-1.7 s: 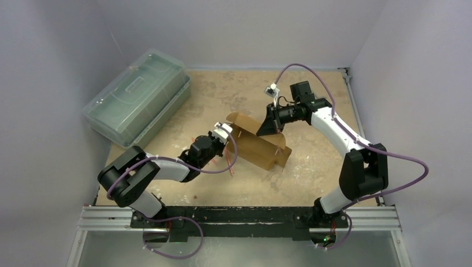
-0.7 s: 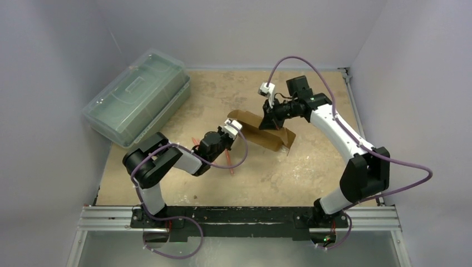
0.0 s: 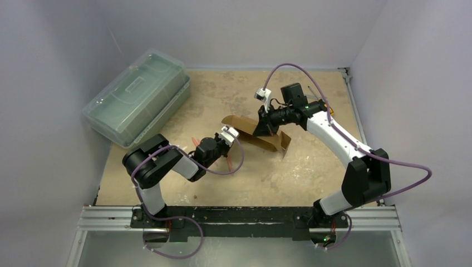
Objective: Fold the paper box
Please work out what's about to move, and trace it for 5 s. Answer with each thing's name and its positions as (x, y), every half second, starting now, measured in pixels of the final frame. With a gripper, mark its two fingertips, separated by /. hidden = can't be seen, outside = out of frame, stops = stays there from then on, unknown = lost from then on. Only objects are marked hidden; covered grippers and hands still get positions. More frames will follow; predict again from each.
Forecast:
robot's left gripper: (233, 137)/(234, 138) (233, 140)/(238, 144) (224, 137)/(231, 141) (222, 138)/(232, 144) (228, 131)/(237, 137) (232, 131)/(240, 136) (234, 133)/(242, 138) (236, 128)/(244, 132) (240, 128)/(245, 130) (243, 127)/(244, 128) (236, 134)/(237, 135)
robot's right gripper: (253, 135)/(253, 134) (254, 138)/(254, 138) (255, 139)/(255, 139) (255, 139)/(255, 139) (255, 140)/(255, 139) (254, 143)/(255, 143) (255, 143)/(255, 142) (256, 138)/(256, 138) (255, 139)/(255, 139) (255, 138)/(256, 138) (256, 133)/(261, 124)

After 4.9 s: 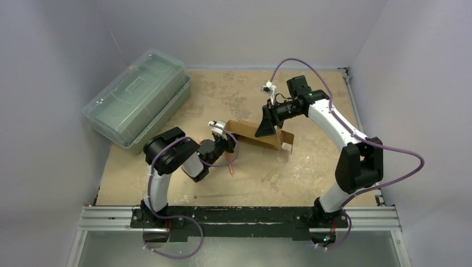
brown cardboard box: (260, 135) (256, 125) (259, 132) (261, 131) (261, 132) (260, 133) stops
robot's left gripper: (238, 133)/(239, 133) (237, 128)/(238, 129) (235, 142)/(236, 142) (235, 145)/(237, 145) (235, 146)/(238, 145) (231, 146)/(238, 145) (234, 145)/(239, 146) (237, 146)/(238, 146) (233, 145)/(240, 146) (236, 141)/(237, 141) (234, 139)/(240, 140)
robot's right gripper: (255, 135)/(259, 129) (264, 130)/(270, 111) (274, 120)/(282, 104) (272, 131)/(278, 117) (269, 125)/(270, 124) stops

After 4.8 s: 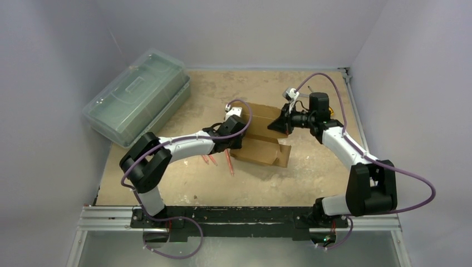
robot's right gripper: (268, 126)/(268, 126) (268, 126)/(268, 126) (268, 127)/(268, 127) (267, 128)/(268, 127) (275, 130)/(284, 117) (260, 169)/(257, 150) (251, 162)/(250, 151) (252, 158)/(251, 154) stops

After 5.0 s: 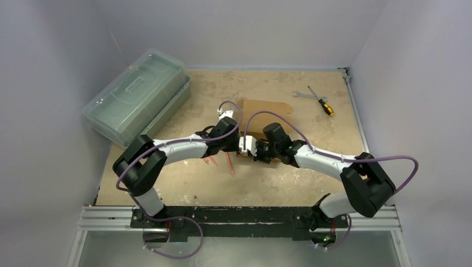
robot's left gripper: (236, 146)/(241, 145) (227, 138)/(237, 137) (230, 126)/(241, 126) (237, 127)/(238, 127) (234, 132)/(235, 132) (233, 135)/(236, 135) (227, 136)/(235, 135) (223, 143)/(232, 141) (226, 145)/(235, 143) (226, 145)/(235, 143) (227, 142)/(235, 139)

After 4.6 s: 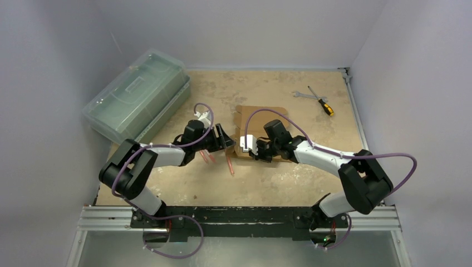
robot's left gripper: (226, 145)/(234, 142) (226, 142)/(235, 139) (226, 141)/(235, 138) (220, 129)/(229, 127) (209, 135)/(221, 132) (215, 143)/(225, 140) (214, 149)/(223, 146) (216, 150)/(225, 148) (220, 140)/(231, 141) (229, 119)/(239, 123) (240, 117)/(244, 118)
robot's right gripper: (253, 157)/(253, 157) (252, 160)/(253, 155) (265, 137)/(272, 120) (284, 109)/(296, 110) (281, 114)/(289, 118) (280, 120)/(280, 120) (283, 111)/(283, 111) (287, 110)/(287, 110) stops

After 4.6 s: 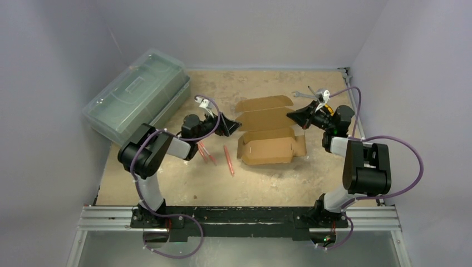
brown cardboard box: (268, 131) (267, 134) (267, 136) (266, 138) (266, 138) (266, 141) (266, 142) (265, 143) (265, 142) (265, 137) (264, 135)
robot's left gripper: (231, 120)/(241, 123) (244, 118)/(245, 119) (244, 117)/(245, 118) (246, 119)/(246, 120) (247, 119)/(247, 120) (238, 113)/(244, 118) (218, 132)/(232, 135) (222, 147)/(233, 147) (224, 149)/(235, 148) (225, 164)/(233, 161) (232, 166)/(239, 160)
robot's right gripper: (287, 113)/(288, 113) (287, 114)/(287, 114) (288, 107)/(295, 93) (278, 125)/(279, 108) (271, 119)/(271, 110) (271, 118)/(271, 118) (273, 118)/(273, 117) (271, 119)/(271, 119) (272, 117)/(272, 117) (274, 112)/(274, 112) (273, 112)/(273, 112)

